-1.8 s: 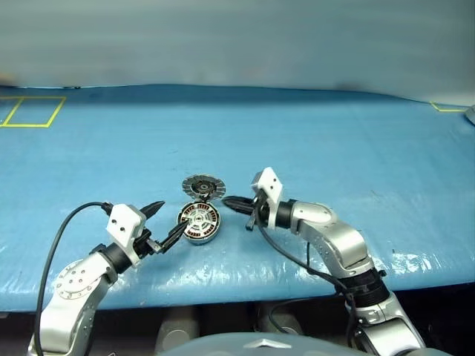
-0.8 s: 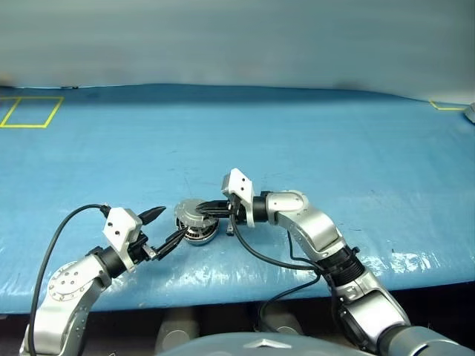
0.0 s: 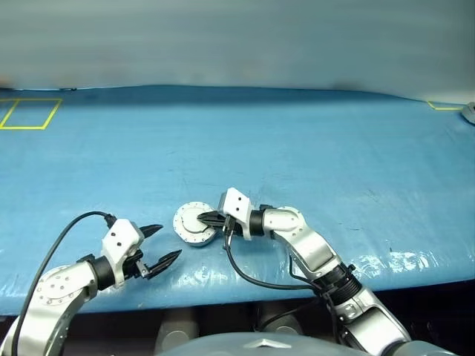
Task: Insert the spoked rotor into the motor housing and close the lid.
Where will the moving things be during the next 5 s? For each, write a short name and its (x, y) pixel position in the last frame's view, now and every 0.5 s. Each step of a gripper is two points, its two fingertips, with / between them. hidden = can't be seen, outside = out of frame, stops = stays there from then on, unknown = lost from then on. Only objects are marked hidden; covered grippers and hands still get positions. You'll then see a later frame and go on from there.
left gripper: (163, 226)/(182, 250) (159, 222)/(179, 244) (159, 216)/(180, 237) (159, 212)/(181, 233) (162, 214)/(183, 234) (165, 212)/(186, 233) (167, 210)/(189, 232) (170, 209)/(191, 231) (172, 209)/(193, 231) (183, 208)/(201, 233) (171, 202)/(192, 224)
right gripper: (197, 219)/(197, 216) (193, 223)/(196, 212) (190, 229)/(196, 207) (187, 233)/(195, 203) (186, 231)/(194, 205) (188, 230)/(196, 206) (190, 229)/(198, 206) (191, 229)/(200, 206) (191, 227)/(202, 204) (193, 227)/(203, 203) (187, 222)/(199, 200)

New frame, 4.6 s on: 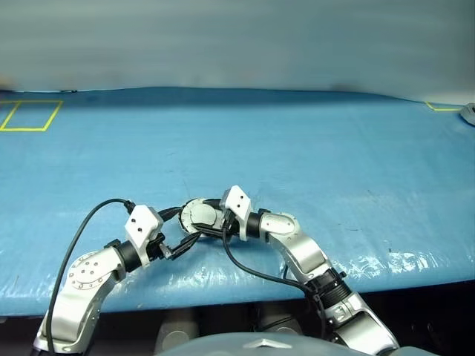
round silver motor housing: (200, 220) (196, 218) (193, 215) (194, 213) (201, 215) (210, 220) (212, 221) stops
round silver motor lid: (203, 217) (198, 214) (193, 210) (194, 209) (201, 211) (210, 216) (212, 218) stops
left gripper: (183, 208)/(201, 232) (169, 201)/(190, 222) (159, 197)/(182, 217) (155, 193)/(179, 210) (158, 192)/(182, 209) (170, 199)/(191, 215) (181, 204)/(194, 215) (192, 210)/(198, 215) (198, 213)/(201, 215) stops
right gripper: (191, 225)/(202, 202) (186, 221)/(198, 199) (181, 217)/(194, 197) (181, 216)/(194, 196) (189, 219)/(201, 197) (198, 225)/(209, 202) (199, 226)/(210, 204) (200, 228)/(211, 205) (203, 227)/(213, 207) (214, 222)/(222, 213) (226, 216)/(231, 218)

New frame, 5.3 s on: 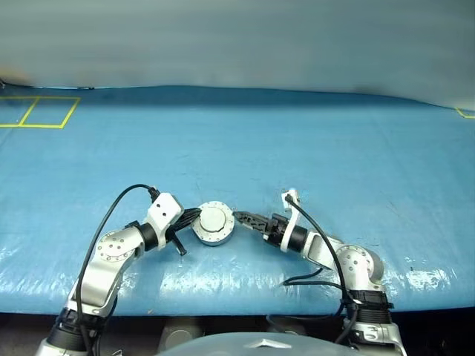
round silver motor housing: (213, 223) (212, 222) (212, 222) (210, 220) (208, 220) (205, 217) (220, 194) (204, 185) (193, 182) (191, 187) (187, 184)
round silver motor lid: (213, 220) (212, 219) (212, 218) (210, 218) (208, 217) (205, 214) (220, 190) (204, 182) (193, 179) (191, 185) (187, 182)
left gripper: (200, 208)/(202, 211) (197, 209)/(199, 211) (196, 210)/(198, 212) (194, 210)/(197, 212) (191, 212)/(193, 214) (165, 186)/(167, 188) (177, 191)/(180, 194) (186, 188)/(177, 188) (193, 184)/(180, 185) (201, 173)/(193, 183) (199, 173)/(192, 182)
right gripper: (232, 213)/(237, 221) (220, 231)/(225, 237) (210, 228)/(216, 236) (216, 229)/(220, 236) (215, 227)/(220, 234) (214, 220)/(218, 228) (231, 193)/(233, 203) (218, 186)/(221, 197) (210, 184)/(212, 195) stops

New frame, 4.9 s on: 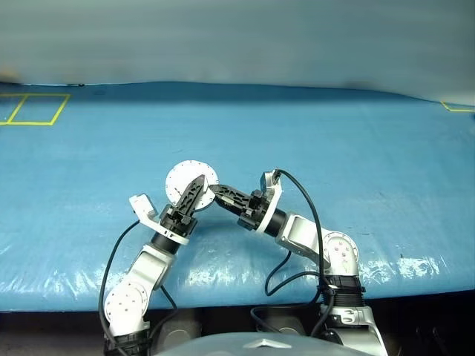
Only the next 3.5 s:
round silver motor housing: (191, 186) (168, 178) (145, 170) (119, 164) (128, 172) (111, 185) (125, 178) (115, 181)
round silver motor lid: (191, 184) (168, 176) (145, 167) (119, 162) (128, 169) (111, 182) (124, 174) (114, 178)
left gripper: (204, 175)/(197, 183) (181, 166)/(175, 175) (157, 157)/(153, 167) (130, 150)/(127, 161) (134, 160)/(130, 172) (90, 172)/(91, 185) (4, 155)/(7, 165) (166, 154)/(196, 172)
right gripper: (209, 186)/(214, 199) (208, 186)/(213, 197) (207, 186)/(211, 196) (207, 188)/(213, 197) (205, 194)/(212, 203) (205, 195)/(212, 204) (215, 190)/(222, 200) (235, 174)/(252, 165)

